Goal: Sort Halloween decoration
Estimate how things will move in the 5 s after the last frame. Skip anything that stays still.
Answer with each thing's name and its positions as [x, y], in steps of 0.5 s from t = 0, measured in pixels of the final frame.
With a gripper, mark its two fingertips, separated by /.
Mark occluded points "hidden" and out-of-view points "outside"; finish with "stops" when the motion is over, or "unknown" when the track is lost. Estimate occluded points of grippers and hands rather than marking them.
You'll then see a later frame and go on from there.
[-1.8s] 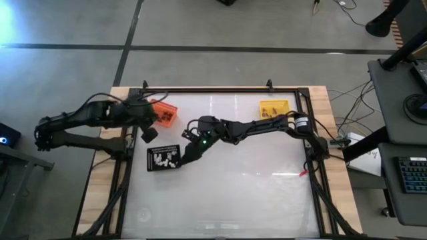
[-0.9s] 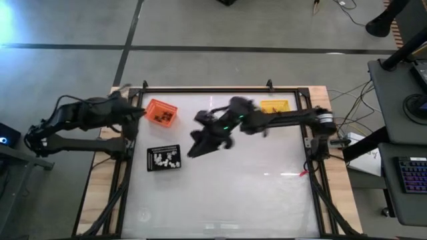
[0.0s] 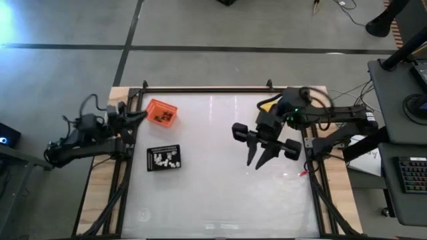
robot's left gripper: [146, 111]/[146, 112] [164, 132]/[164, 134] [167, 134]/[167, 136] [170, 138]/[170, 139] [171, 139]/[171, 140] [173, 140]/[173, 142] stops
robot's right gripper: [257, 166]/[250, 164] [242, 157]/[238, 155] [251, 155]/[247, 152] [251, 157]/[248, 154] [247, 160]/[245, 157] [263, 158]/[261, 155] [268, 160]/[266, 156] [275, 153]/[274, 149] [285, 151]/[283, 146] [272, 156]/[270, 152] [270, 153]/[269, 149]

